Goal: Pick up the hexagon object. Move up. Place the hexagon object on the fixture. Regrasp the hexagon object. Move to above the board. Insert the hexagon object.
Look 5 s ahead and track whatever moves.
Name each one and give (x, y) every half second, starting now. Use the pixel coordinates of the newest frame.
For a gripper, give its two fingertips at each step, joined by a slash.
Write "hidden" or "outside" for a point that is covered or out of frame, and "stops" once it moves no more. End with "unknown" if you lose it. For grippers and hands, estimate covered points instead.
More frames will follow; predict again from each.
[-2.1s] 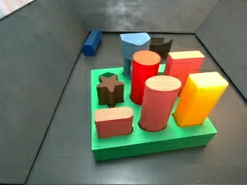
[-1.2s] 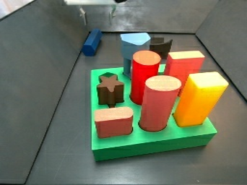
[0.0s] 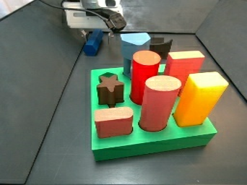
dark blue hexagonal peg: (93, 42) (93, 42) (92, 42) (91, 36) (90, 30) (89, 22) (87, 12) (84, 2) (91, 5) (100, 10) (110, 11)
gripper: (109, 44)/(89, 44) (100, 45)/(91, 45) (98, 44)/(89, 44) (97, 41)/(88, 41) (97, 33)/(87, 33) (97, 25)/(87, 26) (96, 14)/(85, 15) (94, 1)/(83, 1) (97, 6)/(86, 6) (107, 13)/(95, 13) (118, 18)/(106, 18)

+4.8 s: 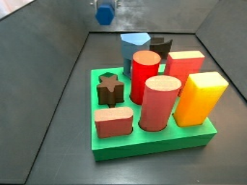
dark blue hexagonal peg: (105, 14) (118, 8) (128, 3) (137, 2) (146, 2) (152, 7) (155, 18) (156, 27) (156, 34) (156, 36) (156, 36)
gripper: (113, 16)/(101, 15) (126, 15)/(114, 15) (136, 7)/(124, 8) (145, 5)/(133, 5) (156, 4)/(144, 5) (164, 5)/(151, 6) (160, 26)/(149, 25) (159, 42)/(149, 41) (160, 42)/(149, 41) (169, 33)/(145, 33) (173, 13)/(147, 13)

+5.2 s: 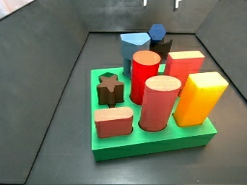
dark blue hexagonal peg: (156, 36) (156, 36) (156, 36) (156, 36) (156, 36) (156, 36) (156, 36) (156, 36) (156, 36) (156, 33) (157, 15)
gripper: (175, 10)/(148, 8) outside outside outside outside outside outside (173, 11)/(146, 10) (169, 31)/(145, 32) (163, 37)/(152, 37) (167, 13)/(155, 15)

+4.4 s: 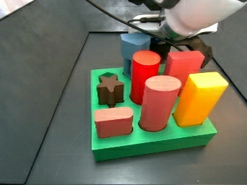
dark blue hexagonal peg: (156, 36) (157, 18) (159, 0) hidden hidden hidden hidden (127, 0) (121, 0) (114, 7) (104, 24)
gripper: (162, 39)/(151, 40) (166, 18)/(154, 20) outside outside outside outside outside outside outside outside (115, 5)/(95, 0)

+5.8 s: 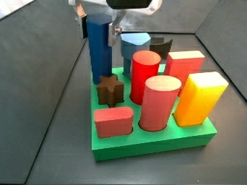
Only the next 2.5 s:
dark blue hexagonal peg: (100, 49) (107, 48) (111, 51) (114, 53) (117, 53) (120, 54)
gripper: (109, 44)/(92, 39) (117, 41)/(101, 37) (121, 50)/(106, 45) (122, 49)/(109, 44) (123, 49)/(110, 43) (125, 57)/(114, 52)

